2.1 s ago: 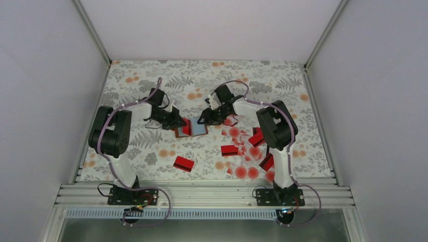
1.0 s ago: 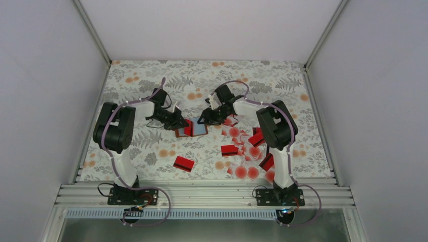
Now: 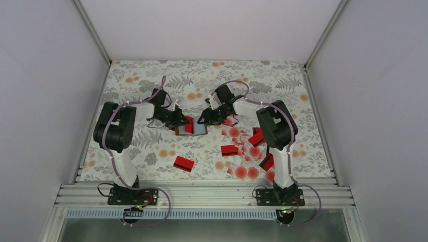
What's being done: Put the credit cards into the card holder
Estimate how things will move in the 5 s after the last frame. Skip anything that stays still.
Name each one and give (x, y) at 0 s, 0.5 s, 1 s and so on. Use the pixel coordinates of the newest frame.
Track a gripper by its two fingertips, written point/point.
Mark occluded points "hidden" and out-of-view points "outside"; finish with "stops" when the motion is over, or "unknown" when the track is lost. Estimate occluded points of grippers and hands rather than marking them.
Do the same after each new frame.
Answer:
red credit card: (189, 124) (189, 124) (191, 125) (192, 126) (191, 126) (192, 126) (194, 126) (195, 127) stops
robot's left gripper: (189, 123)/(189, 123) (190, 123)/(190, 123) (192, 123)/(193, 123) (194, 126)/(196, 124) (188, 125)/(197, 123) (187, 127)/(196, 125) (189, 128)/(196, 126) (191, 129)/(198, 127) stops

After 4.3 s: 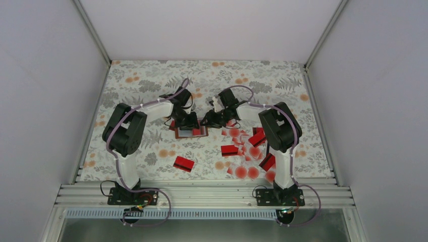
red credit card: (197, 127) (197, 127) (198, 128) (198, 128) (199, 128) (199, 128) (199, 128) (199, 128) (195, 128) (190, 129) (187, 129)
robot's left gripper: (193, 129)/(199, 128) (191, 130)/(199, 129) (193, 127)/(196, 127) (194, 129)/(195, 129) (195, 131)/(195, 131) (195, 131)/(195, 131) (195, 131)/(196, 131) (195, 131)/(195, 131) (189, 123)/(190, 123) (177, 115)/(178, 115) (169, 109)/(179, 110)
robot's right gripper: (201, 125)/(205, 126) (201, 125)/(206, 127) (202, 124)/(208, 126) (200, 124)/(206, 126) (200, 124)/(206, 126) (201, 127)/(207, 129) (200, 127)/(206, 129) (197, 126)/(203, 128) (194, 125)/(200, 127) (179, 126)/(185, 127) (185, 115)/(194, 115)

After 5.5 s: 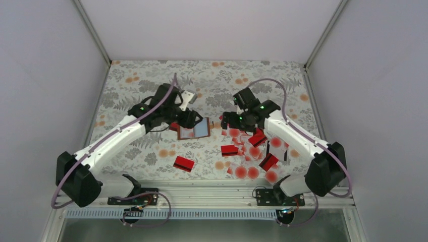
red credit card: (257, 139) (257, 139) (257, 139) (257, 139) (257, 139) hidden hidden hidden hidden (262, 112) (240, 92)
robot's left gripper: (191, 113)/(202, 119) (212, 121)/(222, 128) (213, 121)/(222, 129) (234, 123)/(245, 133) (257, 130)/(267, 141) (253, 135)/(263, 146) (253, 136)/(261, 147) (254, 136)/(261, 145) (256, 132)/(263, 141) (255, 111)/(264, 118) (233, 93)/(242, 98)
robot's right gripper: (222, 124)/(242, 126) (245, 133)/(263, 142) (248, 135)/(265, 147) (266, 119)/(281, 134) (281, 116)/(296, 132) (281, 119)/(297, 135) (280, 120)/(296, 136) (279, 120)/(295, 135) (281, 113)/(297, 129) (279, 97)/(293, 114) (264, 83)/(273, 94)

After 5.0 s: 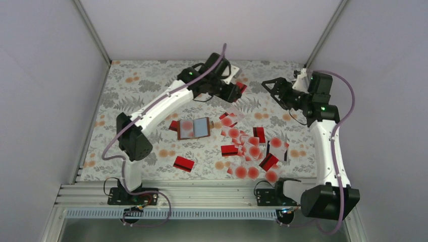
red credit card: (238, 90) (225, 80) (220, 84) (216, 85) (214, 84) (212, 84) (209, 84) (206, 86) (202, 88) (202, 88) (191, 109)
robot's left gripper: (231, 92)/(241, 96) (217, 81)/(227, 84) (214, 84)/(223, 88) (211, 85)/(221, 88) (207, 84)/(221, 89) (187, 76)/(202, 81) (194, 87)/(198, 90) (198, 88)/(200, 89) (199, 88)/(200, 88) (200, 87)/(200, 87) (189, 110)/(190, 110)
robot's right gripper: (263, 83)/(271, 94) (235, 86)/(241, 91) (224, 76)/(228, 80) (217, 79)/(218, 80) (216, 79)/(216, 79) (215, 78)/(215, 78) (210, 77)/(210, 78) (206, 79)/(206, 80) (203, 81)/(203, 82) (202, 80)/(202, 81) (203, 103)/(210, 107)

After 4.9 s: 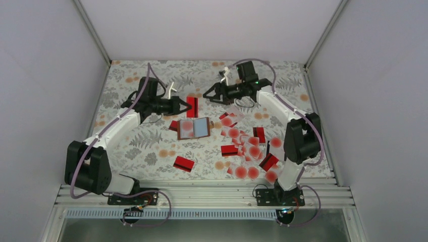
red credit card: (192, 107) (188, 119) (188, 122) (188, 123) (189, 125) (190, 126) stops
robot's left gripper: (191, 107)/(191, 107) (188, 118)/(188, 118) (188, 122)/(188, 122) (188, 123)/(188, 123) (189, 124)/(189, 124) (189, 127)/(190, 126) stops
robot's right gripper: (203, 96)/(210, 100) (197, 117)/(203, 119) (196, 121)/(202, 124) (197, 124)/(203, 126) (200, 127)/(205, 128) (200, 127)/(206, 128) (200, 127)/(206, 128) (200, 127)/(206, 128) (200, 127)/(206, 128) (201, 127)/(207, 128) (205, 127)/(211, 127)

